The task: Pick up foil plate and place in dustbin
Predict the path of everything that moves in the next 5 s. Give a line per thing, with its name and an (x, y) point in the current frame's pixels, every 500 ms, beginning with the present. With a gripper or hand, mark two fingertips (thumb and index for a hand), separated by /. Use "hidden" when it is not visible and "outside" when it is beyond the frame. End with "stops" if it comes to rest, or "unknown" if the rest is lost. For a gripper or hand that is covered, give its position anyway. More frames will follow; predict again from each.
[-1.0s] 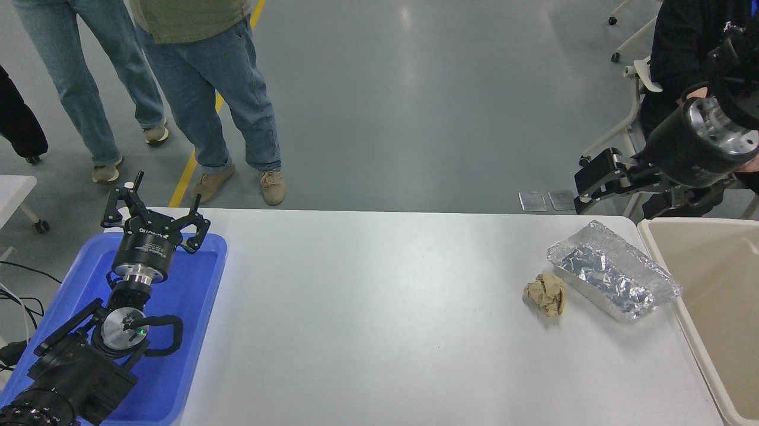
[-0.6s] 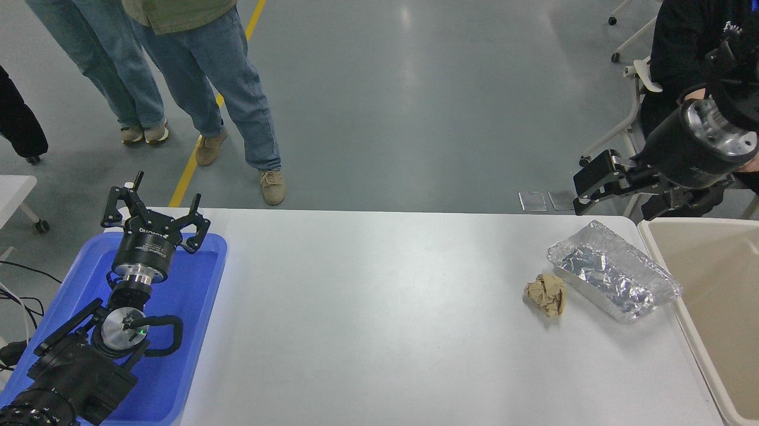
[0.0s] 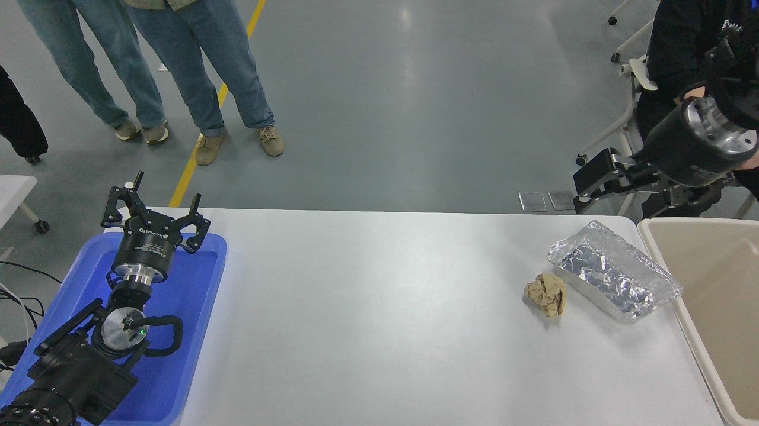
aluminium foil tray: (613, 271) (613, 271) (613, 271) (613, 271) (613, 271) (613, 271) (613, 271) (613, 271) (615, 277) (612, 280) (625, 250)
human hand on the left: outside outside outside (728, 129)/(727, 144) (725, 127)/(727, 143) (721, 124)/(723, 141) (718, 123)/(718, 139) (715, 122)/(709, 137) (708, 117)/(703, 133) (703, 116)/(700, 131) (701, 115)/(697, 130)
robot's right gripper: (584, 208)/(648, 212) (585, 209)/(649, 212) (599, 204)/(664, 208) (634, 194)/(699, 204) (675, 222)/(730, 248) (684, 262)/(732, 297) (661, 283)/(703, 317) (647, 296)/(681, 323) (659, 317)/(659, 317) (658, 317)/(658, 317) (675, 284)/(675, 284)

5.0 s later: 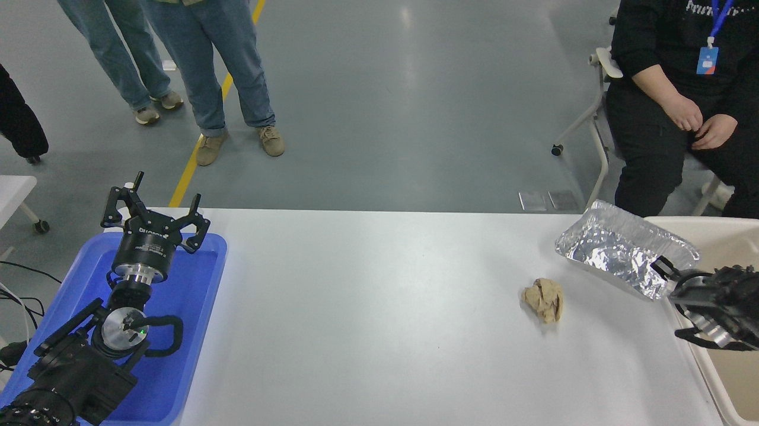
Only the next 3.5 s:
aluminium foil tray: (625, 250) (649, 198) (678, 142) (698, 129) (747, 182) (758, 255) (758, 324) hidden
human hand on the left: (701, 115)/(697, 130) (698, 115)/(694, 130) (676, 99)/(675, 115) (668, 95)/(667, 111) outside outside (755, 21)/(758, 11) (706, 74)/(706, 81)
human hand on the right: (696, 134)/(693, 147) (693, 134)/(689, 147) outside outside (685, 133)/(682, 143) (685, 133)/(682, 142) (685, 132)/(682, 141) (720, 130)/(724, 141)
robot's right gripper: (676, 283)/(676, 283) (712, 220)/(712, 220) outside outside outside outside outside outside

